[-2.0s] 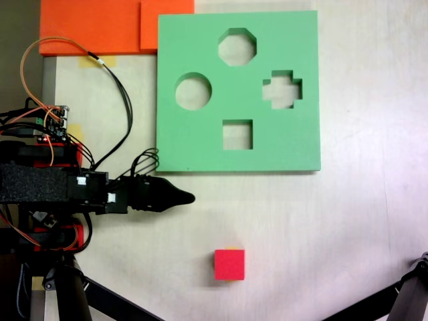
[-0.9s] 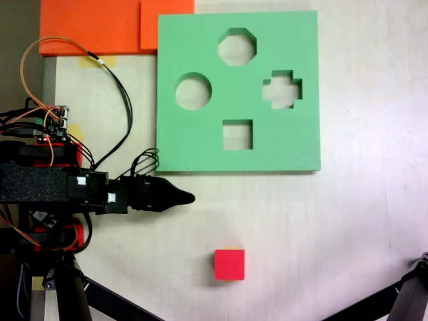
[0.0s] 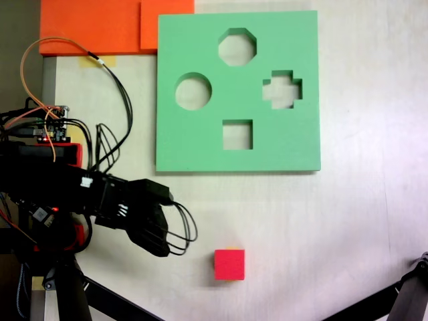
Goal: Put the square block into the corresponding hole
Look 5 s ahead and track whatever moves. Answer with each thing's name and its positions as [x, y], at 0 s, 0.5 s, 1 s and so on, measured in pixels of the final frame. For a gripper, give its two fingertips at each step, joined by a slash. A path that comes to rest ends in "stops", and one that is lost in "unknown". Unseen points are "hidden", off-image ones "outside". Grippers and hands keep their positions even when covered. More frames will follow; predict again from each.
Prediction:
red square block: [229, 265] [229, 265] [229, 265] [229, 265] [229, 265] hidden hidden hidden [235, 199] [237, 148] [235, 136]
gripper: [179, 237]/[144, 203] [205, 267]/[161, 216] [230, 273]/[182, 220] [239, 274]/[192, 224] [245, 276]/[200, 227] [229, 262]/[202, 231] [219, 253]/[197, 228] [215, 253]/[195, 228] [227, 214]/[200, 193] [236, 154]/[204, 141] [235, 151]/[204, 138]

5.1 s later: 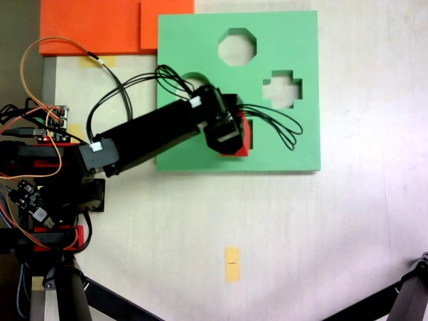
gripper: [234, 150]/[204, 138] [234, 148]/[204, 136] [233, 147]/[203, 135] [237, 145]/[207, 133] [237, 145]/[207, 134] [239, 143]/[209, 132] [245, 146]/[209, 132] [270, 151]/[206, 127] [201, 174]/[156, 163] [210, 187]/[170, 184] [191, 195]/[165, 193]

